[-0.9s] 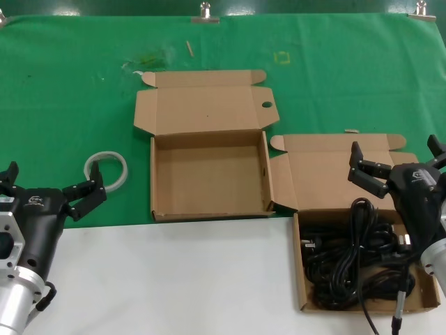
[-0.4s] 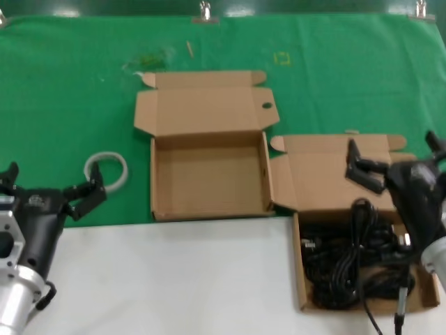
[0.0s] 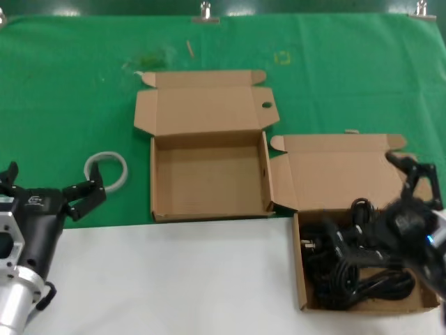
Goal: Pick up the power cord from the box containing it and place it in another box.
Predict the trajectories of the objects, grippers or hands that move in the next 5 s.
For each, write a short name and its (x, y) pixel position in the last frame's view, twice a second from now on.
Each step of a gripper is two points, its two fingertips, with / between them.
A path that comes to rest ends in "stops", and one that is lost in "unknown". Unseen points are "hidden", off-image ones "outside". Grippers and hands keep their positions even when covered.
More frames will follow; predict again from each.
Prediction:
bundled black power cord: (351, 251) (351, 251) (351, 251) (348, 251) (342, 250) (334, 235) (326, 199) (347, 262) (335, 261) (328, 262) (321, 257)
robot's left gripper: (20, 155)/(99, 159) (23, 154)/(98, 158) (32, 151)/(92, 154) (48, 147)/(79, 148) (60, 146)/(69, 146) stops
robot's right gripper: (324, 208)/(388, 155) (381, 287)/(388, 215) (363, 264)/(359, 203) (360, 264)/(351, 219) (354, 253)/(348, 231) (349, 234)/(345, 224) (345, 201)/(343, 192) (363, 259)/(361, 250) (346, 261)/(343, 251) (334, 265)/(329, 247) (334, 259)/(330, 247)

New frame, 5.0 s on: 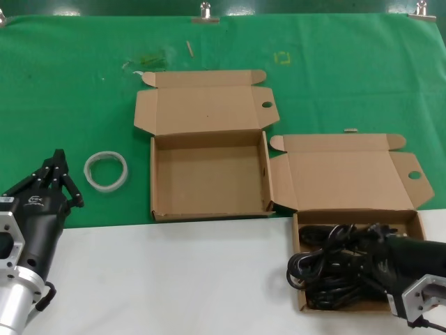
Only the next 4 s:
bundled black power cord: (321, 257) (285, 226) (249, 196) (213, 165) stops
robot's left gripper: (62, 146)/(67, 146) (62, 146)/(67, 146) (62, 146)/(67, 146) (62, 146)/(67, 146) (62, 146)/(67, 146) (62, 146)/(67, 146) (55, 146)/(73, 147) (46, 147)/(81, 149) (41, 149)/(85, 151)
robot's right gripper: (334, 259)/(330, 247) (311, 174)/(311, 164) (225, 148)/(225, 139) (220, 158)/(221, 145) (235, 113)/(251, 79) (262, 88)/(310, 34) (276, 103)/(341, 49) (295, 114)/(367, 70) (317, 123)/(389, 94)

